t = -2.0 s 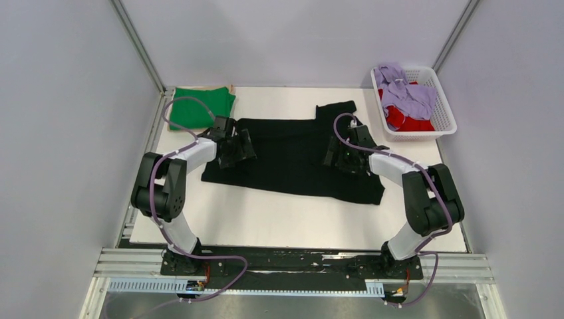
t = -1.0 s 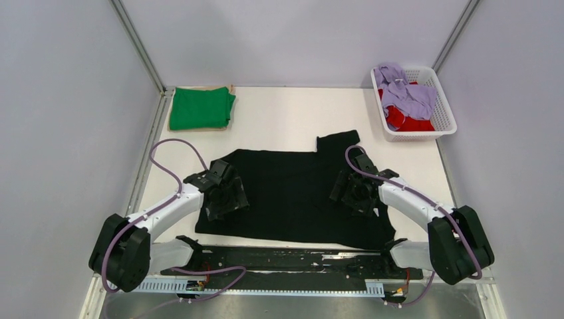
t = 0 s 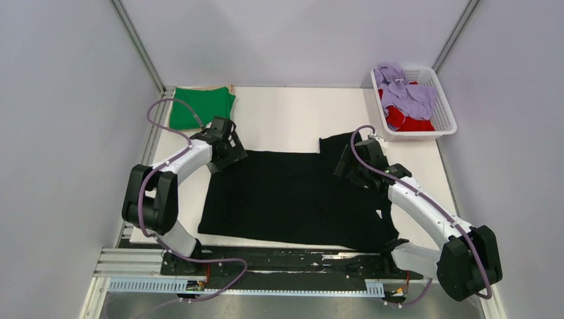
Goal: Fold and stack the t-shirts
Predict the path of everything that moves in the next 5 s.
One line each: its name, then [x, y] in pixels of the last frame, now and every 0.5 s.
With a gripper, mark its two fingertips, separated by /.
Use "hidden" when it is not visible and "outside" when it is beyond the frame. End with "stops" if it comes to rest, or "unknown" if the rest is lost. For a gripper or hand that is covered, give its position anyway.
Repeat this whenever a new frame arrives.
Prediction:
robot's left gripper: [222, 169]/[242, 159] [221, 165]/[230, 159] [225, 156]/[225, 156] [222, 154]/[222, 154] [221, 153]/[221, 153] [220, 153]/[220, 153] [220, 153]/[220, 153] [219, 144]/[219, 144] [220, 150]/[220, 150] [216, 160]/[216, 160] [208, 175]/[208, 175]
robot's right gripper: [337, 171]/[361, 180] [339, 171]/[363, 181] [339, 173]/[362, 182] [339, 140]/[362, 150] [337, 130]/[353, 136] [339, 133]/[353, 136] [340, 134]/[347, 136] [346, 131]/[347, 131] [349, 137]/[349, 137] [342, 157]/[343, 157] [347, 183]/[348, 183]

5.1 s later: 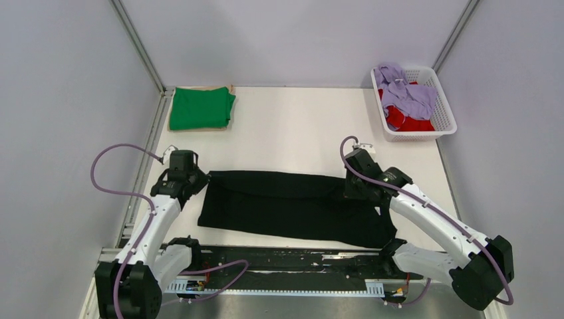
black t-shirt: [298, 208] [298, 208] [298, 208] [298, 208] [298, 207] [298, 207] [304, 189] [310, 171] [313, 165] stops
robot's left gripper: [206, 179]/[206, 179] [189, 195]/[205, 177] [218, 175]/[234, 159] [226, 180]/[242, 166] [223, 170]/[240, 157] [242, 188]/[260, 178] [240, 194]/[258, 184] [282, 201]/[299, 192] [293, 204]/[311, 198] [260, 197]/[284, 196] [257, 225]/[270, 226]
robot's right gripper: [347, 191]/[348, 191] [331, 225]/[354, 230] [327, 189]/[352, 195] [306, 213]/[329, 212] [310, 208]/[332, 210] [336, 204]/[356, 220] [333, 159]/[352, 173] [316, 108]/[332, 119] [307, 95]/[321, 106] [306, 121]/[326, 124] [315, 195]/[337, 199]

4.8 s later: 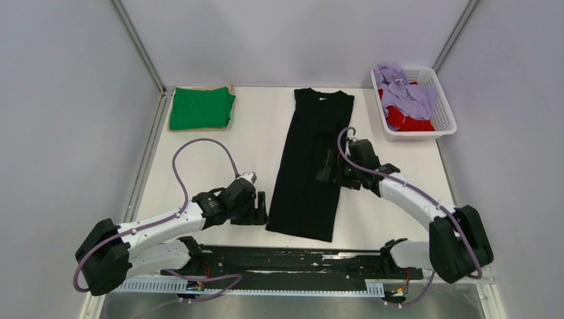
black t-shirt: [313, 165] [313, 165] [313, 165] [313, 165] [314, 161] [315, 147] [317, 138] stops
robot's left gripper: [250, 220]/[268, 220] [267, 230]/[272, 230] [271, 230]/[271, 230] [271, 230]/[271, 230] [273, 224]/[273, 224] [284, 172]/[284, 172] [291, 143]/[291, 143] [292, 138]/[292, 138] [282, 131]/[301, 128] [268, 164]/[286, 160] [275, 168]/[286, 164]
robot's right gripper: [316, 177]/[338, 183] [318, 212]/[339, 215] [320, 237]/[334, 238] [323, 241]/[333, 242] [325, 232]/[326, 233] [328, 189]/[329, 189] [336, 159]/[337, 159] [339, 150]/[339, 150] [331, 139]/[349, 149] [334, 164]/[349, 175] [333, 172]/[342, 179]

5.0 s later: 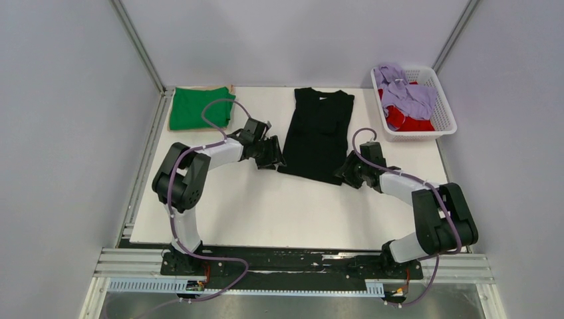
black t-shirt: [317, 137] [317, 137] [318, 137] [307, 159] [297, 174] [294, 173] [296, 170] stops
robot's left gripper: [276, 168]/[287, 165] [279, 171]/[286, 169] [284, 171]/[284, 171] [263, 185]/[263, 185] [250, 186]/[250, 186] [260, 158]/[260, 158] [269, 141]/[269, 141] [273, 137]/[273, 137] [263, 136]/[281, 130] [283, 140]/[300, 136] [287, 142]/[304, 136]
robot's right gripper: [333, 173]/[341, 179] [334, 179]/[340, 184] [334, 183]/[334, 184] [315, 209]/[316, 209] [309, 224]/[309, 224] [322, 191]/[322, 191] [329, 167]/[330, 167] [332, 155]/[332, 155] [334, 138]/[341, 152] [318, 141]/[326, 151] [315, 142]/[325, 156]

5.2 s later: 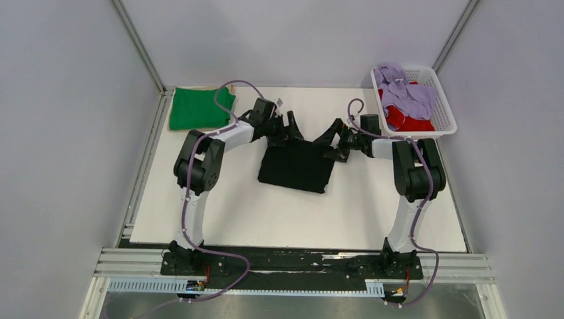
black t-shirt: [297, 166] [304, 182] [305, 186] [310, 185] [308, 181] [291, 162] [254, 122] [225, 98] [219, 89] [214, 93] [210, 101]
robot's left gripper: [285, 146]/[302, 140] [275, 172]/[295, 169] [259, 187]/[279, 181] [282, 186]/[297, 182] [298, 179]/[298, 179] [271, 146]/[271, 146] [236, 104]/[236, 104] [219, 85]/[219, 85] [214, 69]/[214, 69] [211, 73]/[211, 73] [196, 85]/[196, 85]
robot's right gripper: [315, 142]/[325, 155] [316, 155]/[330, 167] [337, 152]/[354, 165] [347, 167]/[366, 181] [349, 167]/[368, 181] [361, 165]/[381, 181] [369, 164]/[389, 180] [370, 168]/[391, 184] stops

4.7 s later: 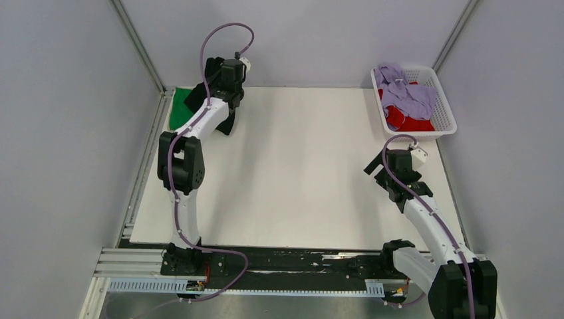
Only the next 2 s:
black t-shirt: [213, 99] [207, 104] [202, 108] stops
robot's left gripper: [207, 81]/[207, 81] [189, 89]/[190, 89] [169, 85]/[190, 91] [186, 97]/[211, 92] [218, 165]/[240, 165]

